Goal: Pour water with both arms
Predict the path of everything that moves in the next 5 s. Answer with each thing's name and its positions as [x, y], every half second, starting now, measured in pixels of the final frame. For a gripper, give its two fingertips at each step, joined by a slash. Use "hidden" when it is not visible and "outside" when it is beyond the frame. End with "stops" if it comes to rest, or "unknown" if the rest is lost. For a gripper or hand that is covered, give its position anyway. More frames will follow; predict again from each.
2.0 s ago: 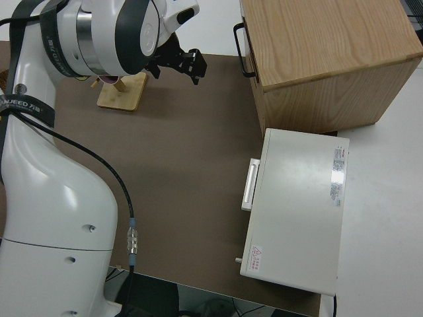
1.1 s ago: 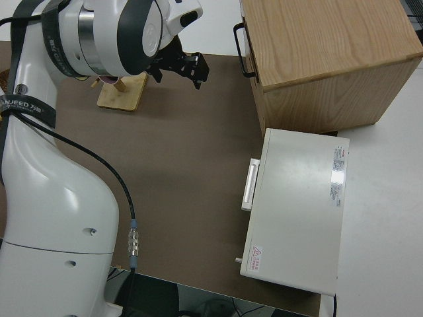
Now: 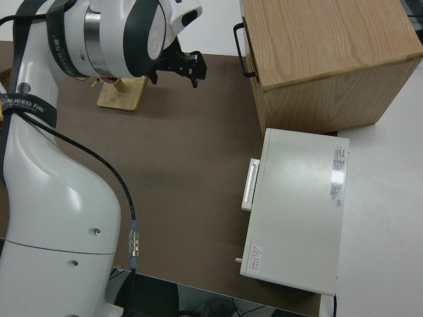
robot's right gripper: [195, 85]/[158, 82] [167, 71]/[132, 73] [139, 60]/[110, 75] [123, 53]/[102, 75] [124, 56]/[106, 77] [122, 55]/[106, 76] [124, 55]/[110, 73] [121, 61]/[116, 67] [120, 61]/[117, 65] [120, 60]/[118, 63] [120, 60]/[119, 61]

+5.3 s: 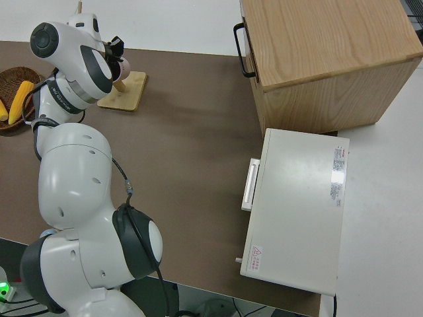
pink mug: [116, 69] [115, 68] [116, 67] [117, 66] [120, 67] [123, 67] [131, 69] [147, 74] [163, 79] [136, 103] [100, 114]
robot's right gripper: [120, 60]/[119, 61] [120, 59]/[119, 60] [119, 57]/[118, 58] [122, 57]/[121, 58] [122, 58]/[121, 59] [125, 58]/[124, 59] [135, 58]/[134, 59] [169, 56]/[168, 57] [173, 67]/[172, 68] [150, 101]/[149, 101] [101, 121]/[100, 120]

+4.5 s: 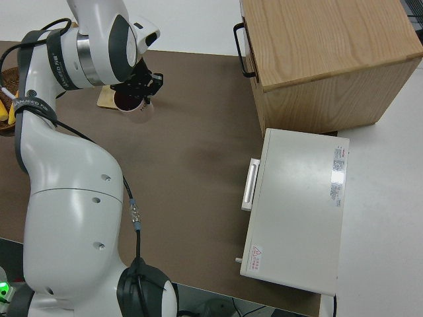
pink mug: [134, 105] [97, 114] [60, 123] [36, 133] [36, 143] [36, 146] stops
robot's left gripper: outside outside outside outside outside outside outside outside outside outside [5, 167]/outside
robot's right gripper: [148, 102]/[146, 102] [96, 123]/[95, 123] [57, 131]/[55, 130] [33, 145]/[32, 144] [37, 150]/[35, 149] [42, 156]/[31, 148] [49, 150]/[29, 137] [103, 122]/[77, 125] [167, 104]/[138, 114] [194, 106]/[160, 110] [199, 117]/[163, 120]

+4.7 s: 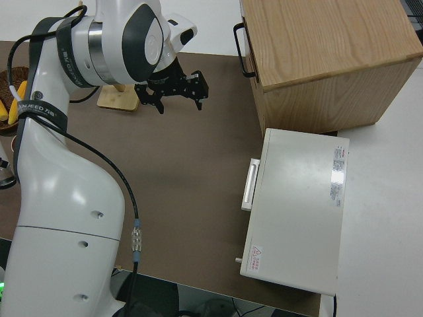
robot's right gripper: [200, 109]/[165, 113] [195, 117]/[158, 120] [188, 114]/[151, 118] [187, 112]/[150, 117] stops

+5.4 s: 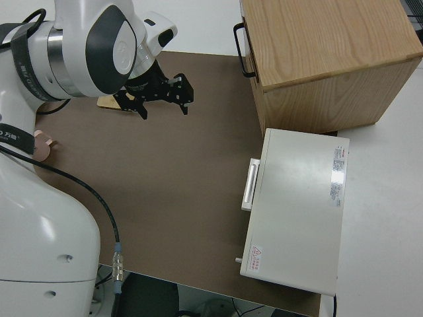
robot's left gripper: outside outside [0, 170]/outside [7, 166]/outside [8, 168]/outside outside outside outside outside outside outside

